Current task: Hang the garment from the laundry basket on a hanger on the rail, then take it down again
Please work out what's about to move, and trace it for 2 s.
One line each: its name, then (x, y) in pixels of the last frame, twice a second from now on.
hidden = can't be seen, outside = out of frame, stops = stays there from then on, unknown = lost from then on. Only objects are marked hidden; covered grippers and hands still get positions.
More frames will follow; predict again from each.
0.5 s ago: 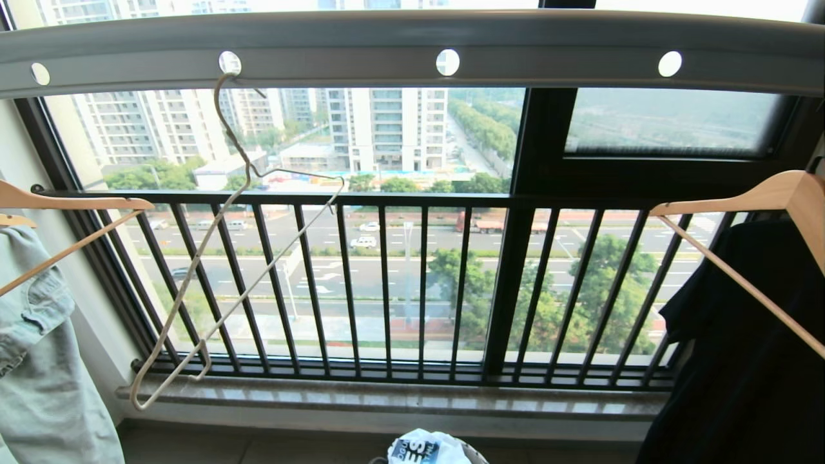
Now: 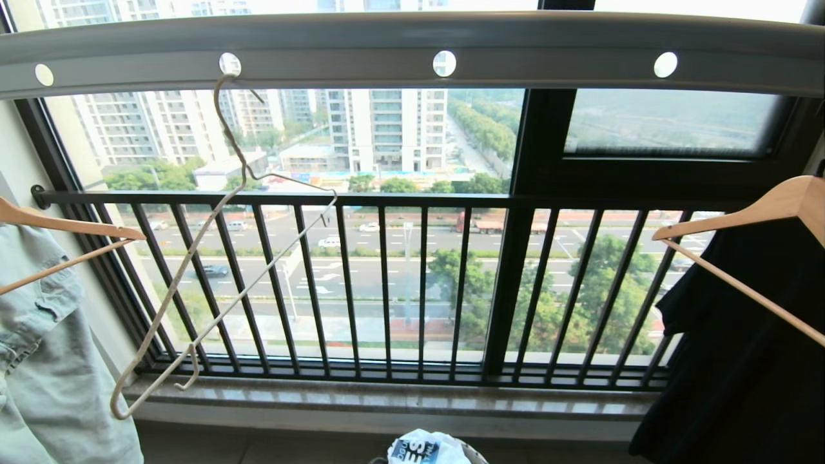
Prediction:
thin beige wire hanger: (224, 246) (241, 237) (258, 228) (251, 236) (259, 241)

